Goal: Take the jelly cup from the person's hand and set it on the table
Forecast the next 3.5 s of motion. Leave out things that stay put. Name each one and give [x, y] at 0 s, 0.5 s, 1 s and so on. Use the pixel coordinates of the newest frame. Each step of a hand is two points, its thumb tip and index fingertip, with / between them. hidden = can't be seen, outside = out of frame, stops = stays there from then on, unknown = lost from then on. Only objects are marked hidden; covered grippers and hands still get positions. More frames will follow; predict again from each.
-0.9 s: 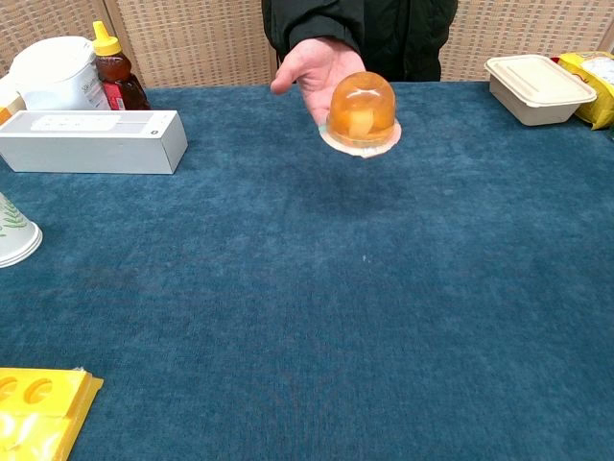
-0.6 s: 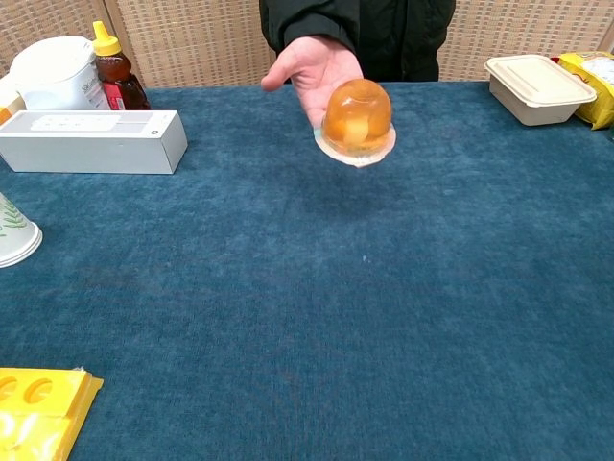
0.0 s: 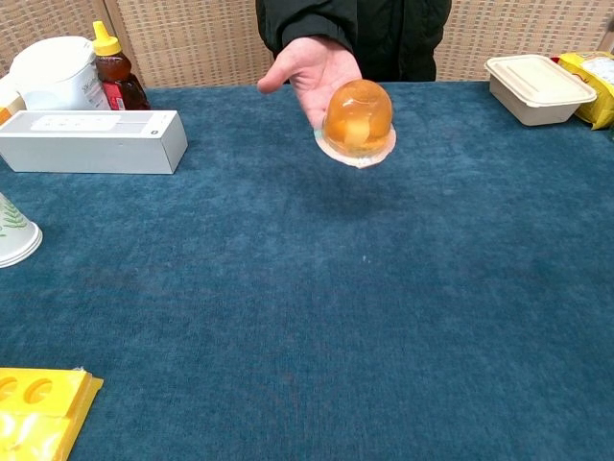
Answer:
orange jelly cup: [357, 124] [359, 122] [356, 118] [371, 96] [470, 101] [463, 181] [446, 215] [444, 218]
human hand on the left: [261, 87]/[334, 147] [262, 88]/[336, 146] [258, 81]/[335, 143] [266, 71]/[342, 130] [257, 54]/[344, 114] [201, 32]/[286, 94] [185, 26]/[268, 85] [184, 27]/[264, 86]
right robot hand: outside [420, 142]/[348, 34] [366, 137]/[321, 70] [359, 109]/[337, 67] [460, 117]/[436, 72] [456, 194]/[428, 152] [504, 205]/[449, 107] outside

